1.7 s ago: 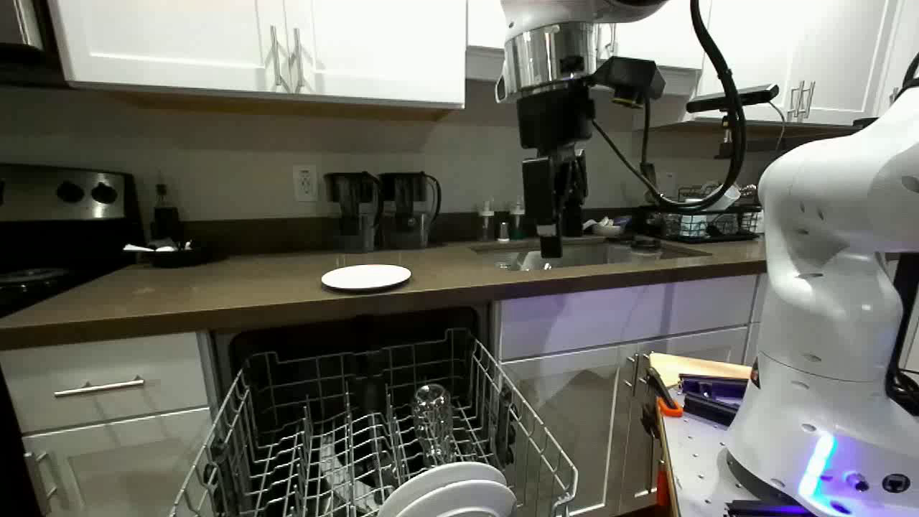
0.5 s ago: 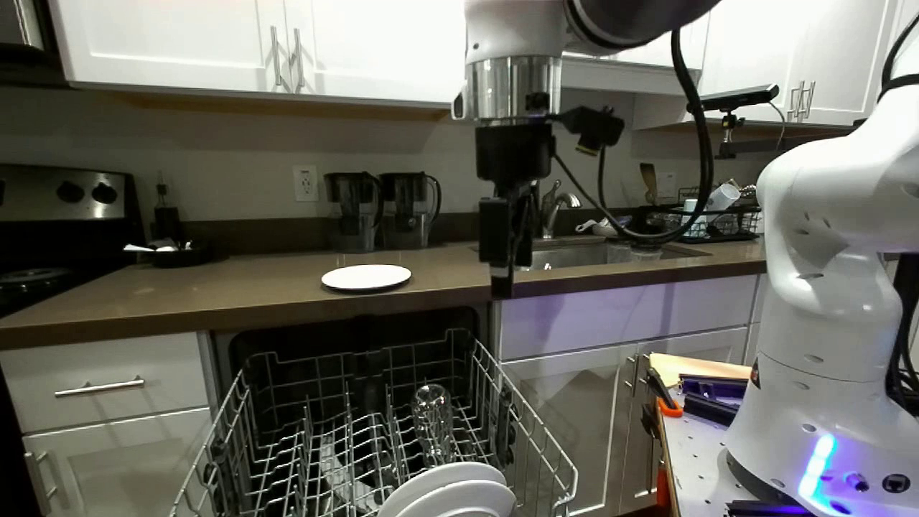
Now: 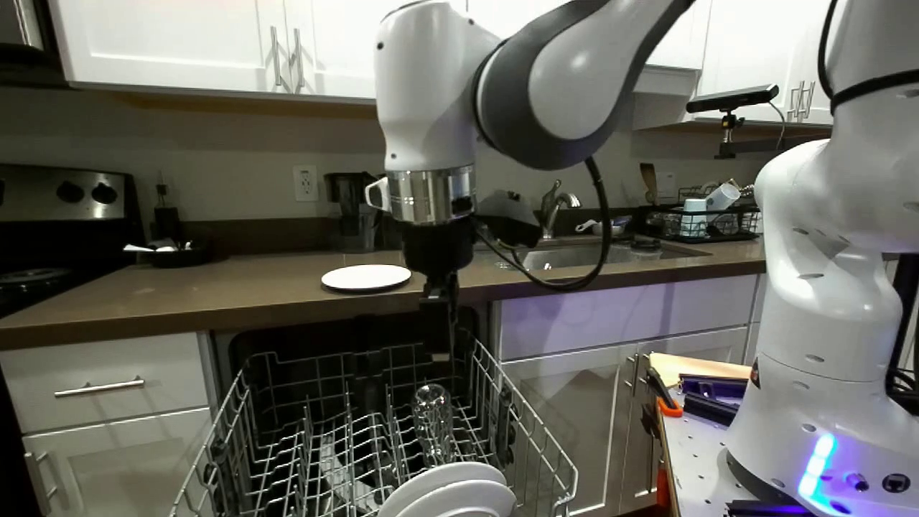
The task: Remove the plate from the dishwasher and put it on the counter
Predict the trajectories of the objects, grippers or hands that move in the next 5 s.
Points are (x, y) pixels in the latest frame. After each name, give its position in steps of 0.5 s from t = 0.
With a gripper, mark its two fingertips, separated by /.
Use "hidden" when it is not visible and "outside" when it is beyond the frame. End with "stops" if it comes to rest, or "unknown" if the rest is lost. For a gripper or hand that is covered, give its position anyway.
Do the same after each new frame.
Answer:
white plate: (441, 514) (441, 514) (441, 514) (441, 514) (441, 514) (441, 514) (441, 514) (441, 514) (441, 512) (441, 507) (439, 492)
gripper: (450, 330)/(444, 372) (423, 371)/(423, 408) (441, 406)/(444, 445) (448, 421)/(450, 462) (440, 434)/(445, 479) (426, 445)/(432, 492) (426, 434)/(429, 479) (424, 425)/(424, 467) (425, 447)/(427, 491) (435, 469)/(437, 499) (436, 479)/(436, 488)

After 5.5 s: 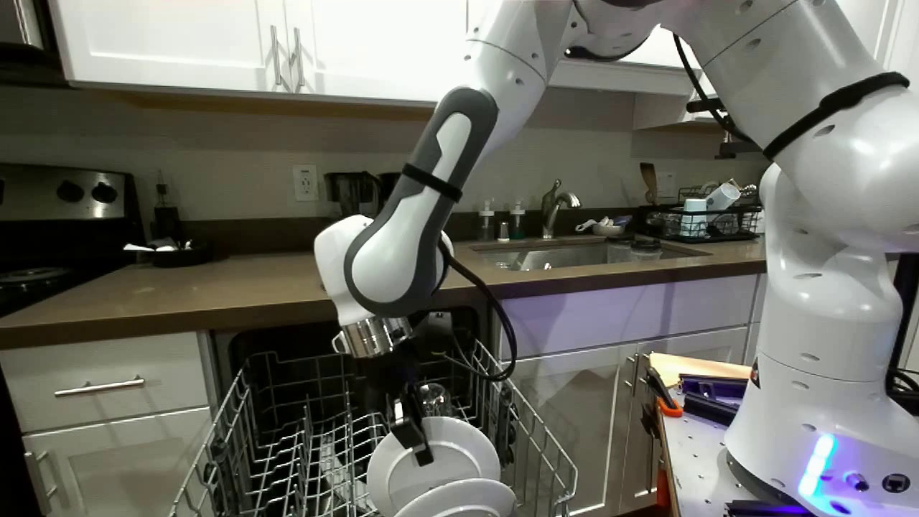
white plate: (434, 471) (407, 419) (381, 368) (357, 345) (352, 323) (353, 298) (352, 281) (353, 265) stops
gripper: (428, 456)/(428, 463) (403, 410)/(402, 416) (382, 351)/(382, 357) (360, 334)/(360, 341) (355, 315)/(354, 323) (356, 293)/(354, 301) (353, 277)/(351, 285) (353, 262)/(351, 270) (348, 251)/(346, 259) (343, 261)/(341, 269) (351, 258)/(349, 265)

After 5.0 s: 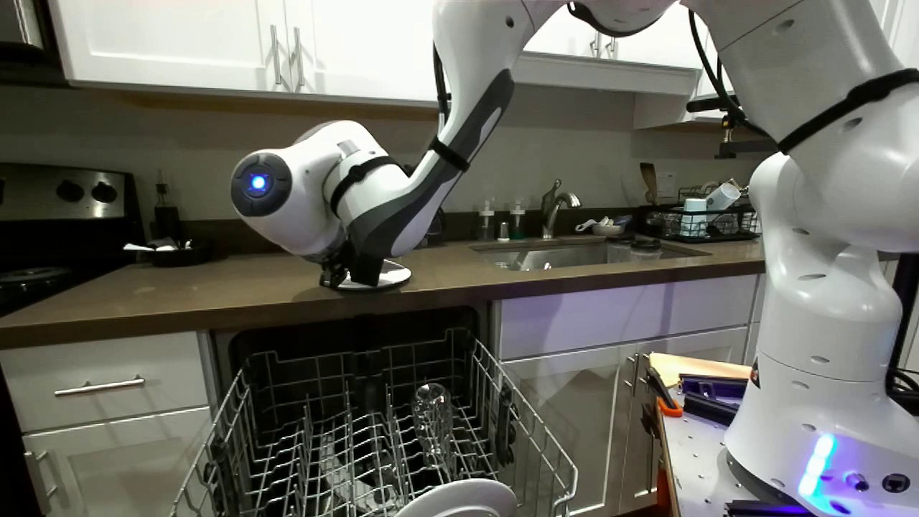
gripper: (351, 258)/(349, 265) (364, 257)/(362, 264) (368, 261)/(366, 267) (359, 263)/(357, 269) (355, 262)/(353, 268) (355, 259)/(352, 269) (360, 263)/(356, 274) (370, 264)/(364, 280) (367, 255)/(357, 282) stops

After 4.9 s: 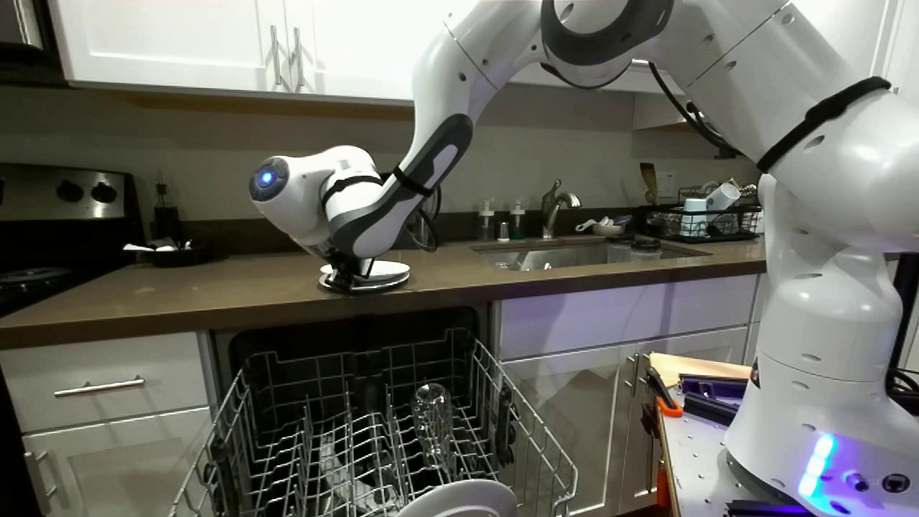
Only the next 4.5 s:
gripper: (368, 256)/(357, 283) (364, 256)/(351, 286) (366, 255)/(352, 285) (367, 256)/(352, 285) (362, 258)/(347, 286) (359, 259)/(342, 286) (354, 263)/(338, 287) (351, 261)/(333, 284) (353, 270)/(336, 291) (390, 275)/(374, 299)

